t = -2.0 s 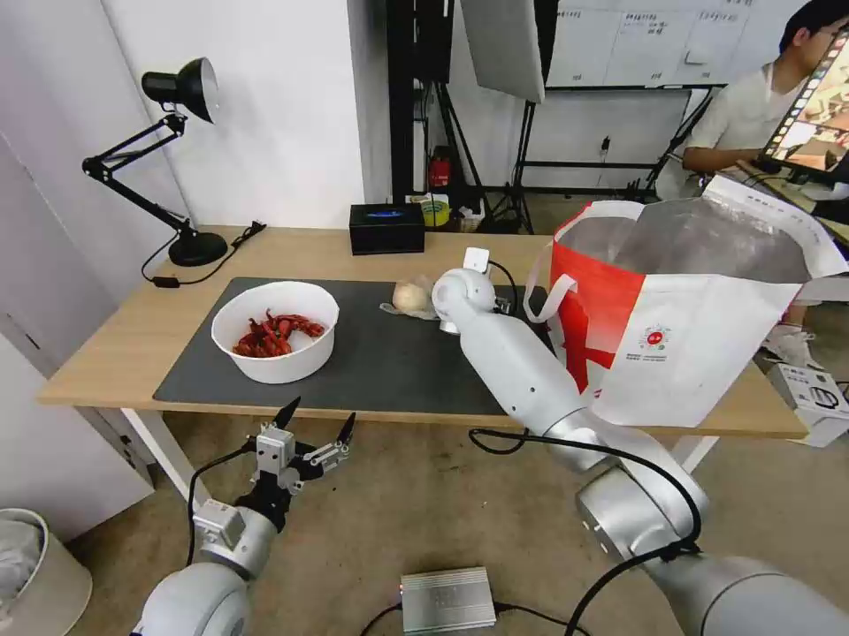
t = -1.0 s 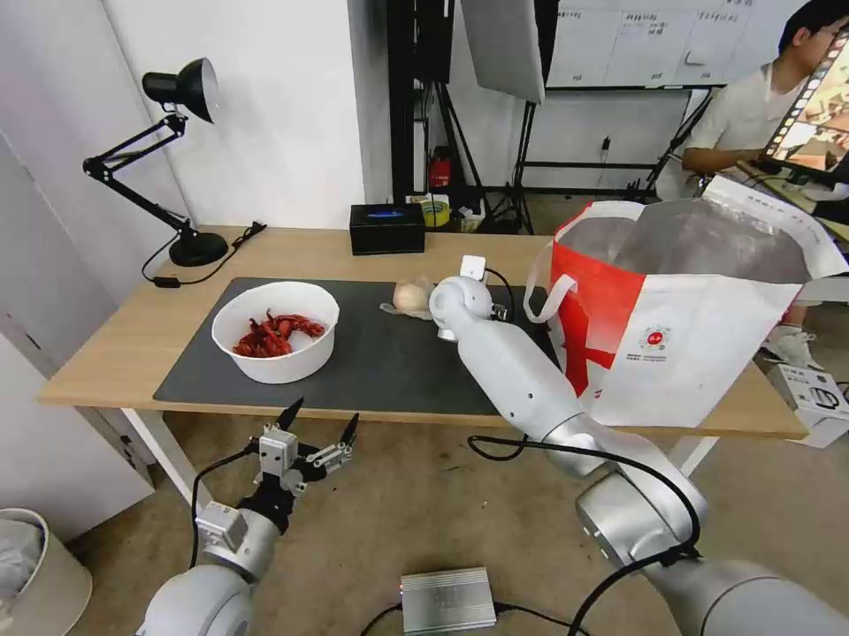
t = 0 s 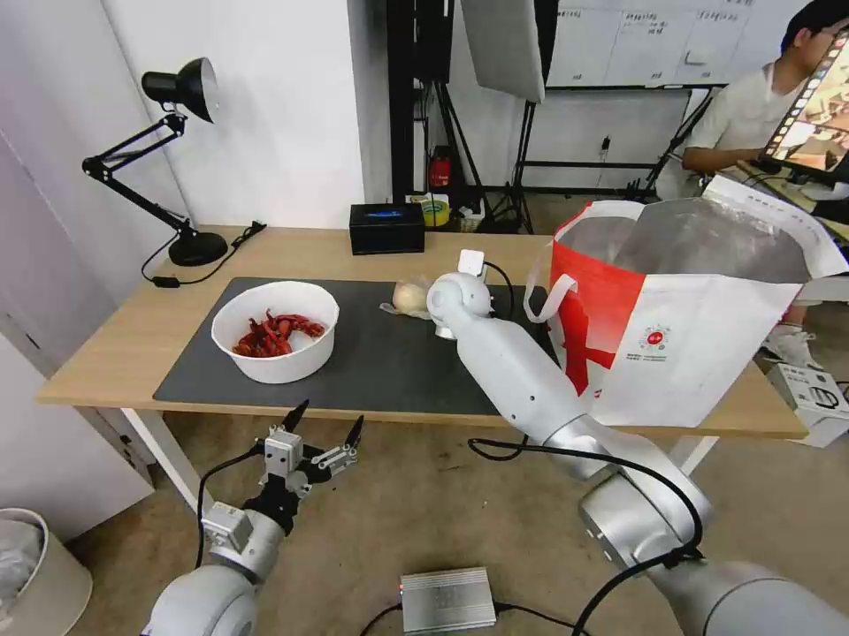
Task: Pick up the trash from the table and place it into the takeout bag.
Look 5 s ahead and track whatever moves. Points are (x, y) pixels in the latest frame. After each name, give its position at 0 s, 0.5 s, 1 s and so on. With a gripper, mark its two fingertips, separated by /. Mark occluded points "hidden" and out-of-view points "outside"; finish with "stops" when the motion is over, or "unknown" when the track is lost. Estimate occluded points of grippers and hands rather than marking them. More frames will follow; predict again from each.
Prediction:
crumpled white tissue: hidden hidden hidden (455, 253) (486, 213) (556, 166) (614, 165) (641, 187) (637, 205) hidden hidden
robot's left gripper: (305, 404)/(362, 419) (305, 406)/(363, 421) (299, 410)/(357, 424) (272, 420)/(334, 431) (269, 423)/(332, 433) (273, 426)/(336, 436) (279, 428)/(342, 439) stops
robot's right gripper: (478, 300)/(478, 300) (490, 290)/(490, 290) (482, 283)/(482, 283) (463, 263)/(463, 263) (492, 228)/(492, 228) (563, 178)/(563, 178) (625, 180)/(625, 180) (646, 200)/(645, 200) (648, 223)/(630, 220) (673, 230)/(614, 219) (655, 196)/(584, 183)

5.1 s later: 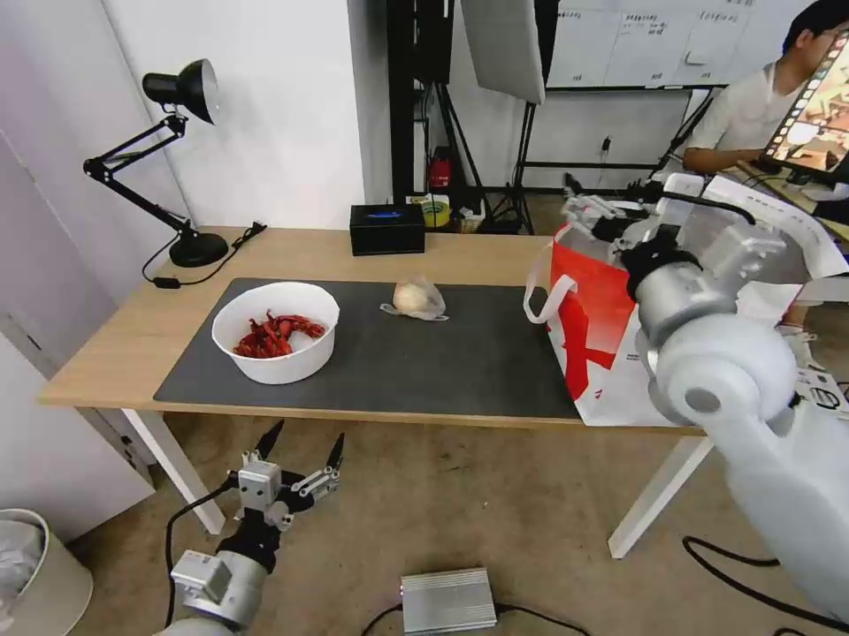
robot's left gripper: (280, 424)/(343, 436) (290, 416)/(352, 430) (285, 413)/(347, 427) (286, 413)/(347, 426) (282, 411)/(343, 426) (284, 413)/(345, 428) (281, 410)/(342, 425) (281, 406)/(342, 422) (279, 409)/(339, 424) (274, 413)/(335, 426) (272, 414)/(332, 426)
robot's right gripper: (632, 189)/(563, 180) (562, 299)/(502, 318) (560, 375)/(501, 394) (566, 404)/(509, 423) (563, 411)/(507, 430) (561, 413)/(505, 431) (555, 392)/(499, 408) (538, 351)/(482, 365) (502, 325)/(450, 337) (473, 293)/(422, 301) (456, 280)/(409, 284)

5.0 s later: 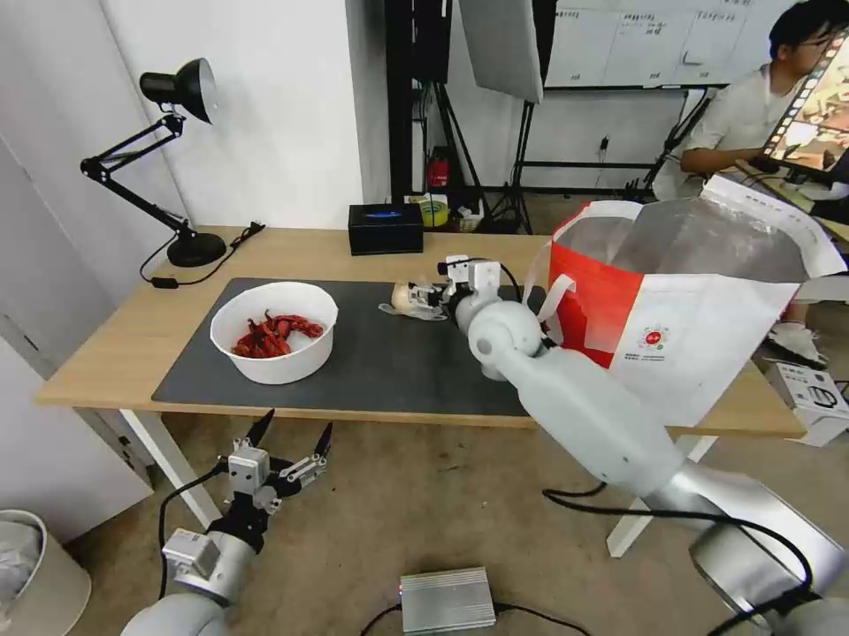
bun in clear plastic bag: (414, 299) (414, 299) (414, 299) (414, 299) (415, 299) (416, 299) (417, 298) (424, 285) (456, 270) (543, 223) (623, 176)
robot's right gripper: (456, 280)/(409, 284) (435, 270)/(391, 273) (428, 278)/(386, 284) (426, 288)/(385, 295) (422, 294)/(392, 299) (413, 301)/(405, 303) (415, 296)/(412, 296) (422, 284)/(420, 285) (453, 275)/(450, 275) (548, 217)/(544, 218) (628, 167)/(624, 168)

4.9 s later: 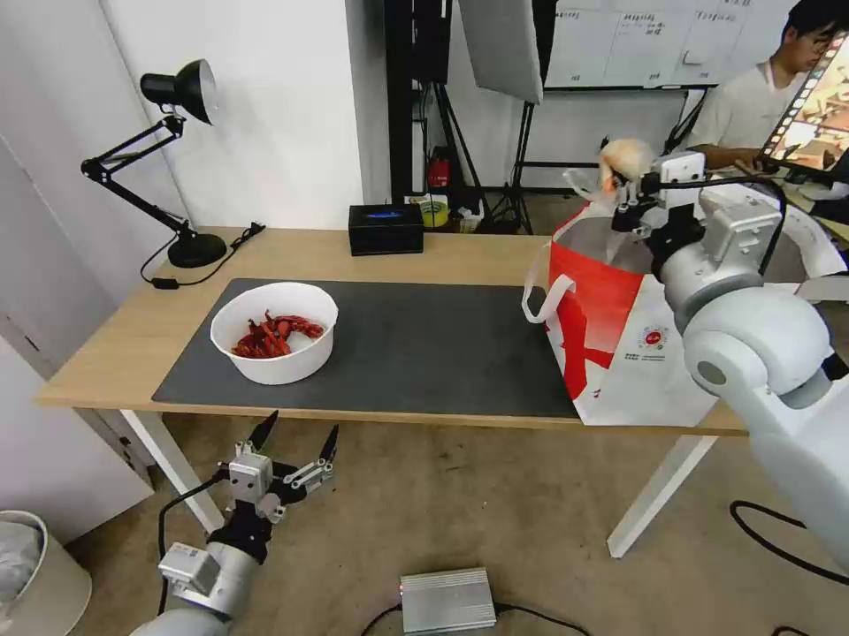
bun in clear plastic bag: (621, 170) (634, 203) (637, 216) (616, 246) hidden hidden hidden hidden hidden hidden hidden
robot's right gripper: (621, 164)/(617, 165) (637, 200)/(634, 201) (653, 212)/(628, 215) (677, 216)/(611, 225) (683, 217)/(608, 227) (681, 227)/(608, 231) (675, 213)/(602, 216) (574, 252)/(515, 267) (543, 388)/(487, 411) (554, 423)/(498, 438) (562, 430)/(506, 441)

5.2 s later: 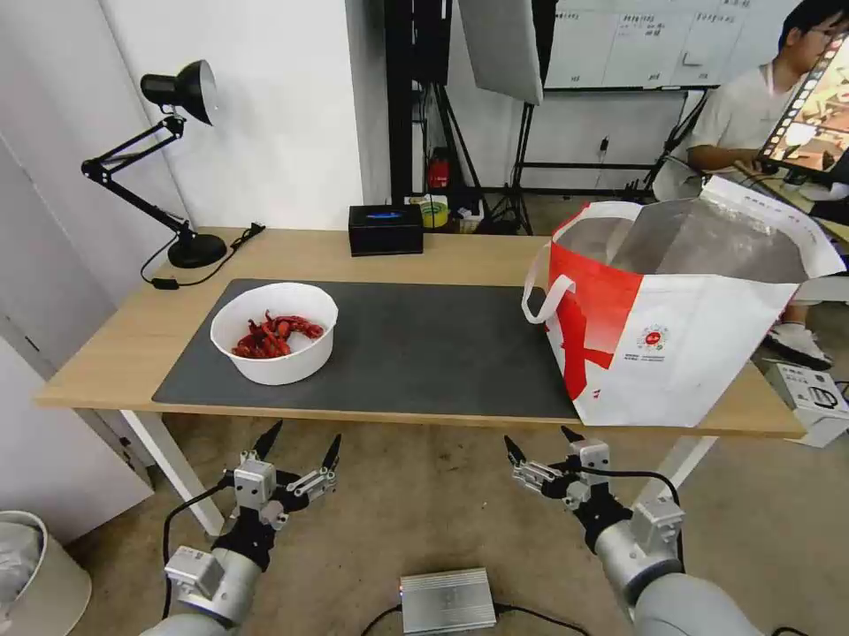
white bowl of crayfish shells: (275, 333) (275, 333) (275, 333) (275, 333) (275, 333) (275, 333) (275, 333) (273, 336) (280, 343) (310, 333) (359, 302)
robot's left gripper: (278, 425)/(340, 438) (278, 424)/(339, 437) (232, 380)/(295, 385) (208, 343)/(267, 336) (191, 329)/(250, 327) (185, 335)/(240, 327) (193, 346)/(241, 337) (213, 343)/(233, 339) (228, 337)/(228, 337) (253, 316)/(254, 316) (308, 279)/(308, 279)

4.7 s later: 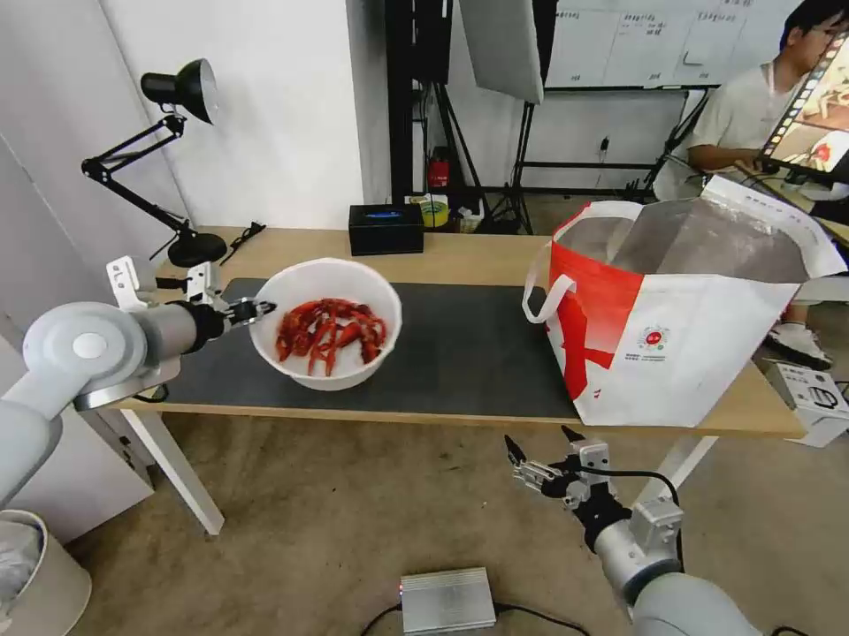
white bowl of crayfish shells: (326, 323) (380, 287) (440, 258) (517, 209) (560, 170) (602, 165) (631, 171) (639, 194) (643, 205) (614, 262) hidden
robot's left gripper: (273, 305)/(273, 305) (323, 270)/(323, 269) (386, 238)/(386, 238) (456, 189)/(456, 189) (494, 155)/(494, 155) (539, 155)/(540, 155) (559, 152)/(559, 152) (572, 185)/(572, 184) (563, 189)/(563, 189) (567, 189)/(588, 184) (537, 195)/(592, 183)

